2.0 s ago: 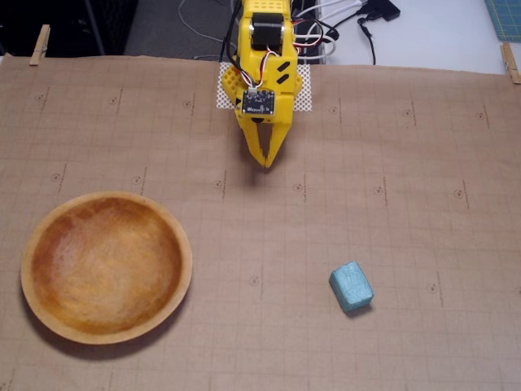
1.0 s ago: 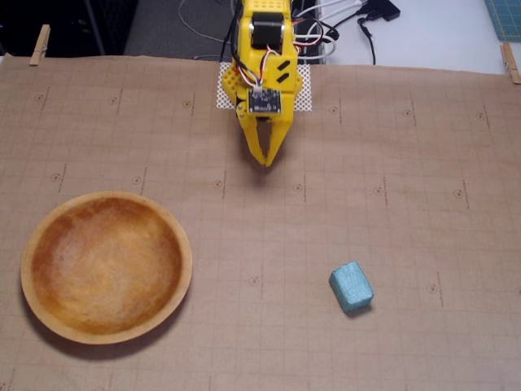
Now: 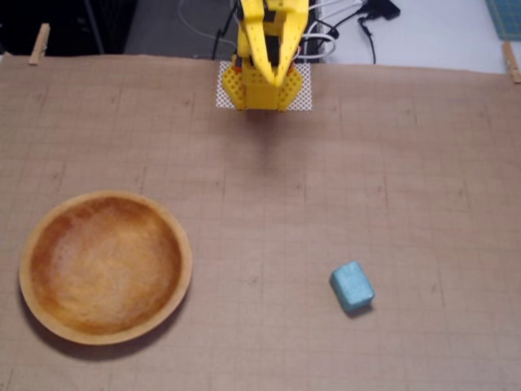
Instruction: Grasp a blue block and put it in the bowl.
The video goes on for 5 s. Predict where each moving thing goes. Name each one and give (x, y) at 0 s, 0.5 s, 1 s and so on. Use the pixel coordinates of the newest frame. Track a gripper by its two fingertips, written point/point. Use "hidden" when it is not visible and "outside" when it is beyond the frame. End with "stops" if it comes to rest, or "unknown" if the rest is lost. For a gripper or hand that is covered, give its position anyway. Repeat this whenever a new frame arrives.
gripper: (275, 88)/(275, 88) (293, 93)/(293, 93) (353, 144)/(349, 145) (354, 176)/(284, 192) (362, 207)/(285, 226) (380, 211)/(314, 236) (387, 211)/(325, 238) (376, 219)/(317, 244) (371, 222)/(311, 246) (368, 236)/(310, 260) (372, 247)/(314, 271)

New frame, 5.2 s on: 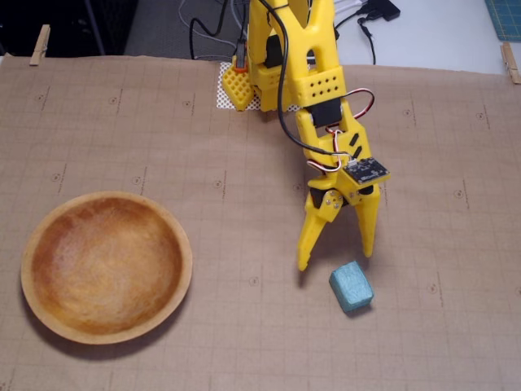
blue block: (352, 288) (352, 288) (352, 288) (353, 287) (359, 286) (364, 271) (367, 239) (341, 191) (270, 168) (194, 173) (163, 190)
gripper: (366, 255)/(307, 277) (366, 276)/(305, 295) (371, 286)/(309, 306) (371, 289)/(315, 307) (371, 293)/(349, 301) (372, 291)/(355, 297) (381, 250)/(363, 257) (363, 190)/(342, 196) (287, 179)/(264, 179) (206, 184)/(185, 178) (169, 204)/(152, 196)

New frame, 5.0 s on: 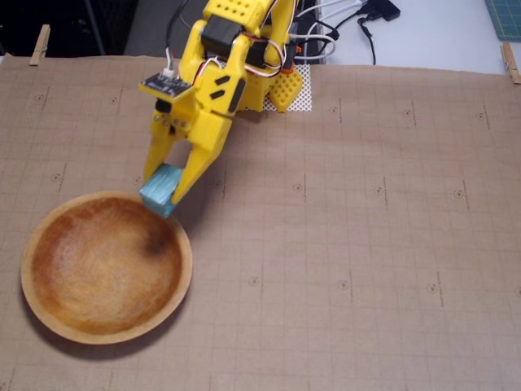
blue block: (163, 190) (155, 201) (148, 212) (139, 227) (128, 247) (117, 267) (110, 279) stops
gripper: (169, 204)/(152, 196) (158, 223)/(142, 215) (161, 229)/(145, 221) (135, 247)/(119, 237) (135, 280)/(119, 271) (124, 297)/(108, 288) (115, 294)/(81, 273) (122, 294)/(70, 263) (137, 267)/(79, 238) (154, 208)/(92, 180) (204, 165)/(148, 149)

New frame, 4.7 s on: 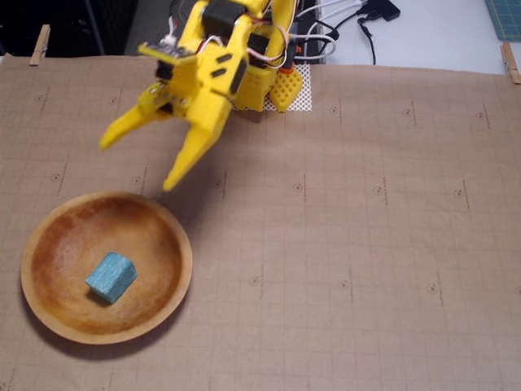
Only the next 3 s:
gripper: (163, 187)/(100, 159) (222, 151)/(182, 141) (251, 124)/(251, 124) (266, 125)/(266, 125) (264, 153)/(264, 153) (262, 172)/(262, 172) (262, 172)/(262, 172)

